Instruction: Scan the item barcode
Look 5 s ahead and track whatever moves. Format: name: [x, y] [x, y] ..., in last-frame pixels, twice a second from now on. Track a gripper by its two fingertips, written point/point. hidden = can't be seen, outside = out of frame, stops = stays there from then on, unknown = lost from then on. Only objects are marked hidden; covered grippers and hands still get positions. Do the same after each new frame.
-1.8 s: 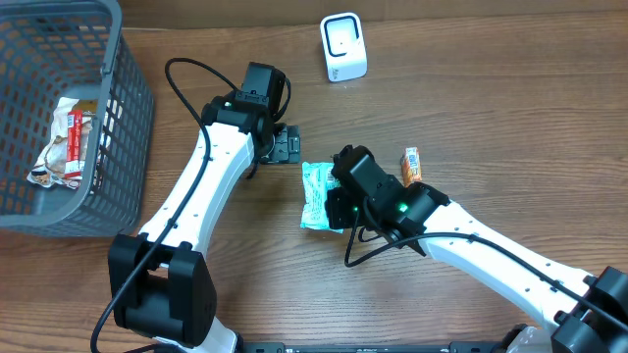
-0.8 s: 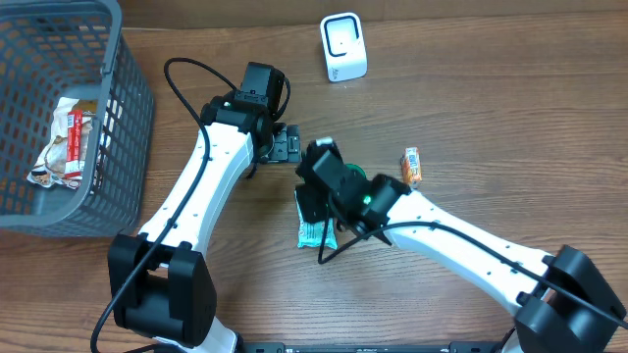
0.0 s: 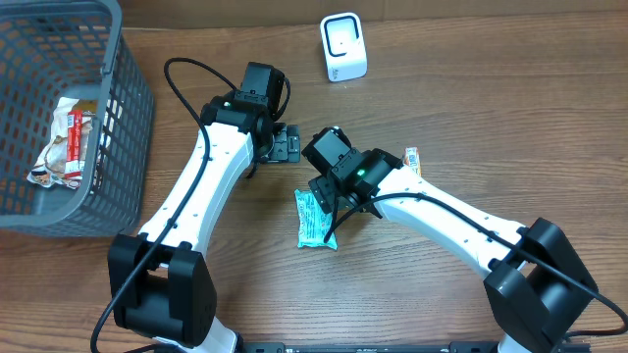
teal packet: [316, 219] [316, 219] [316, 219] [316, 219] [316, 219] [316, 219] [316, 219] [319, 217] [334, 211] stops
green-lidded jar: hidden [352, 183] [360, 182] [368, 182] [379, 181] [384, 181] [384, 181] [384, 181] [384, 181] hidden [384, 181]
robot's right gripper: [327, 191]/[362, 172] [328, 185]/[365, 164] [338, 185]/[370, 168] [351, 181]/[379, 173] [370, 175]/[405, 179] [346, 152]/[382, 155] [328, 194]/[328, 194] [319, 229]/[319, 229] [348, 214]/[348, 214] [339, 196]/[339, 196] [325, 215]/[326, 215]

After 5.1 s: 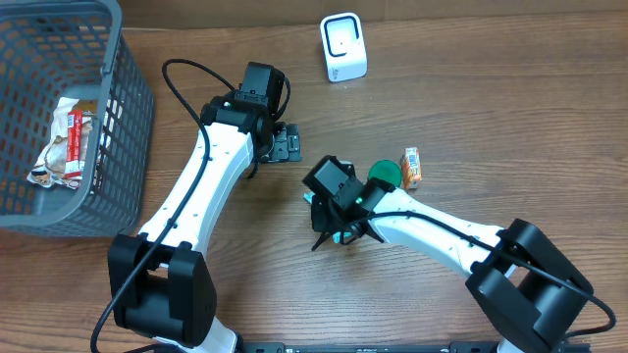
robot's left gripper: [240, 155]/[288, 150] [240, 155]/[288, 150] [240, 155]/[288, 150] [240, 155]/[288, 150] [240, 155]/[288, 150] [240, 154]/[288, 149] [243, 127]/[291, 131] [66, 32]/[134, 28] outside/[36, 84] [36, 137]/[84, 123] [65, 158]/[107, 147]
robot's right gripper: [326, 217]/[327, 217] [336, 209]/[338, 209] [374, 139]/[383, 140] [501, 146]/[519, 158] [523, 160]/[562, 192] [524, 151]/[563, 183] stops

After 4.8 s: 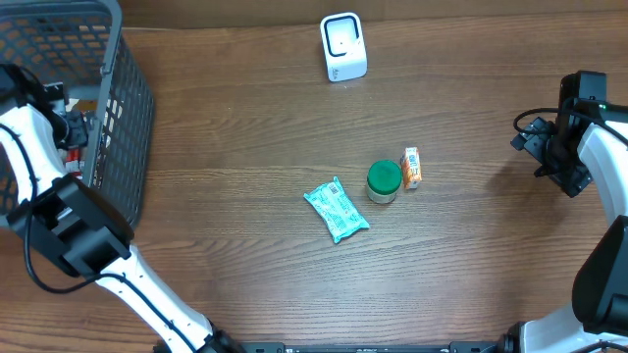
beige and brown snack pouch: [66, 143] [68, 145] [70, 147] [71, 141] [38, 76] [112, 80] [227, 144] [265, 192] [264, 203] stops
red stick packet: [74, 145] [74, 145] [74, 145] [73, 139] [38, 89] [109, 95] [220, 149] [260, 192] [263, 202] stops
robot's left gripper: [56, 148]/[101, 137] [71, 158]/[98, 150] [85, 151]/[88, 151] [86, 149]/[87, 148] [33, 76]/[35, 75] [102, 83]/[104, 82] [240, 143]/[241, 143] [267, 197]/[268, 197] [257, 208]/[282, 203] [250, 190]/[282, 185] [248, 209]/[268, 205]

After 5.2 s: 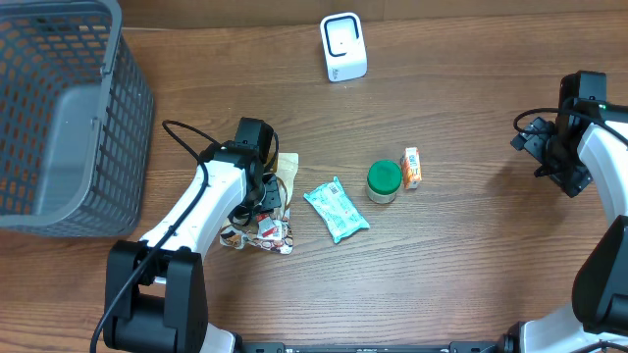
red stick packet: [259, 203] [262, 201] [260, 201] [255, 201] [250, 201] [246, 195] [251, 198] [257, 203] stops
robot's left gripper: [254, 210]/[263, 208] [250, 210]/[266, 207] [242, 209]/[259, 201] [244, 211]/[256, 203] [250, 214]/[250, 214] [235, 188]/[235, 188] [250, 195]/[251, 195] [239, 208]/[263, 211] [235, 191]/[262, 193] [201, 166]/[247, 153] [187, 170]/[232, 152]

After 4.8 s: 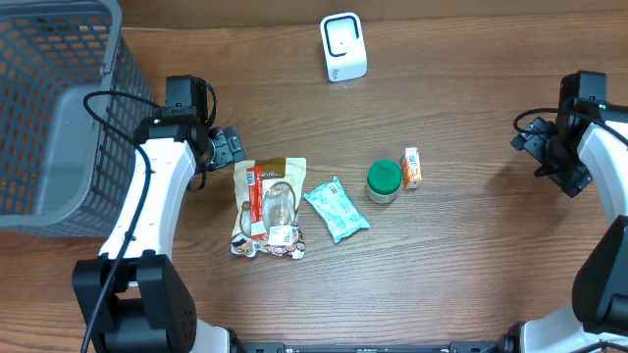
robot's right gripper: [524, 150]/[563, 183] [522, 142]/[559, 175] [497, 163]/[535, 181] [415, 154]/[464, 151] [377, 172]/[424, 162] [361, 178]/[405, 165] [361, 191]/[403, 175] [363, 182]/[394, 175] [362, 176]/[397, 176] [354, 161]/[401, 158] [355, 175]/[400, 167]

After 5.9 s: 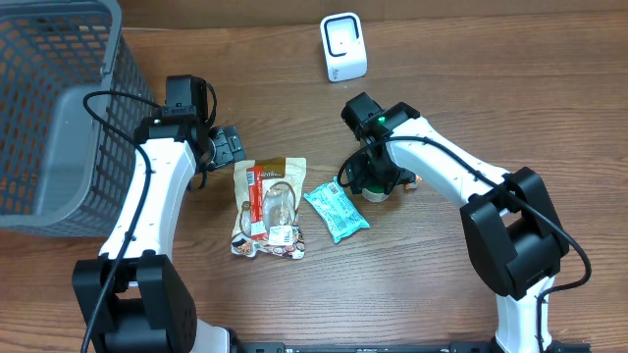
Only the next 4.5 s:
green-lidded jar: [376, 180] [376, 180] [376, 180] [377, 182] [373, 152] [365, 102] [357, 52] [351, 21] [345, 12] [338, 10]
robot's right gripper: [359, 189]/[394, 181] [359, 189]/[394, 181] [360, 194]/[397, 186] [364, 194]/[393, 188] [357, 171]/[386, 164] [357, 116]/[391, 111] [345, 57]/[379, 54] [342, 26]/[373, 24] [329, 19]/[357, 16] [326, 3]/[353, 2]

